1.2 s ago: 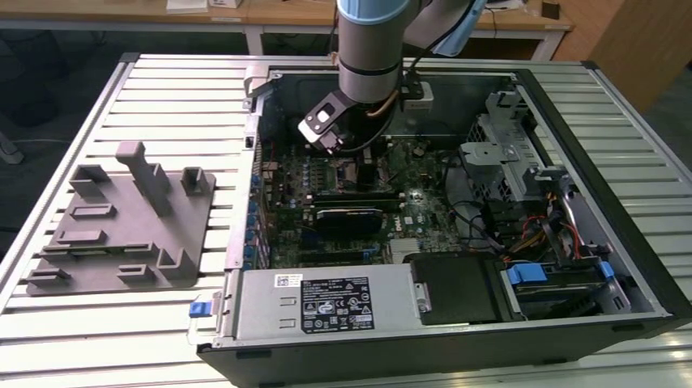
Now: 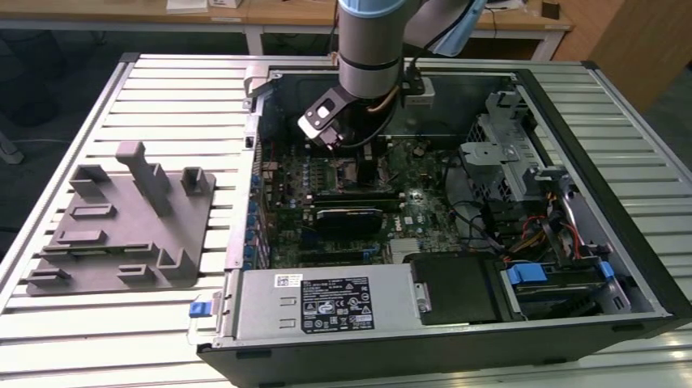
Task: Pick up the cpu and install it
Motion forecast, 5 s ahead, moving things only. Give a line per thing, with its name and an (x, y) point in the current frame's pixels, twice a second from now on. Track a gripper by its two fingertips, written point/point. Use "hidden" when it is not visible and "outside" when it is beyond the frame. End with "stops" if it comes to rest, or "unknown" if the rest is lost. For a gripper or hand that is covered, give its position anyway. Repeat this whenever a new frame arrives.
gripper: (363, 187)/(361, 163) (364, 186)/(361, 162) (363, 186)/(361, 161) (363, 184)/(361, 166) (363, 180)/(362, 170) (362, 176)/(362, 175) (362, 175)/(362, 175) (362, 175)/(362, 175) (362, 174)/(362, 173) (363, 170)/(363, 170) (363, 165)/(363, 165)

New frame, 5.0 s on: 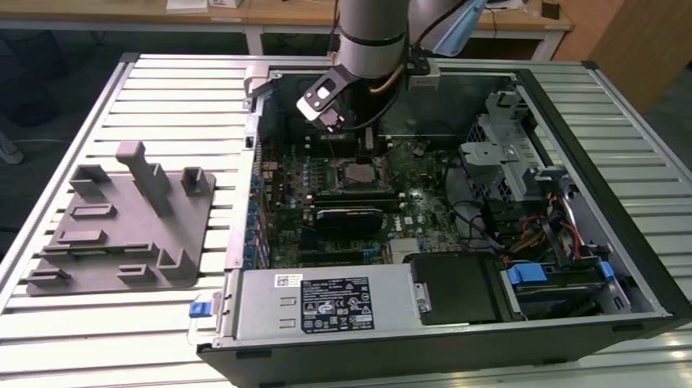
gripper: (363, 165)/(363, 165) (364, 159)/(364, 159) (365, 154)/(365, 154) (365, 153)/(365, 153) (365, 153)/(365, 153) (365, 152)/(365, 151) (365, 149)/(365, 149) (366, 147)/(365, 147) stops

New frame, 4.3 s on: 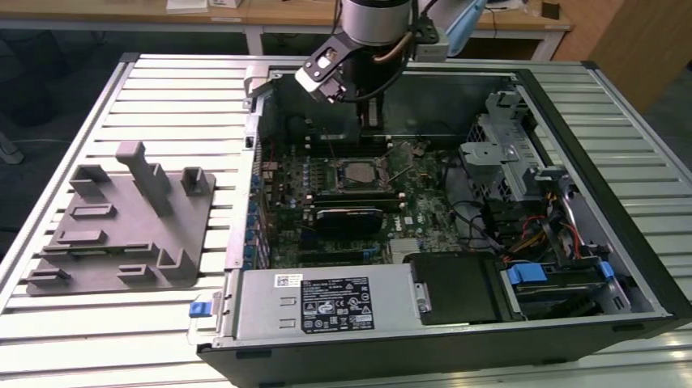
gripper: (366, 146)/(366, 146) (369, 146)/(369, 146) (373, 146)/(373, 146) (377, 146)/(377, 146) (382, 146)/(382, 146) (388, 146)/(388, 146) (394, 146)/(394, 145) (401, 146)/(401, 145) (408, 145)/(408, 145) (415, 145)/(415, 145) (419, 145)/(419, 145)

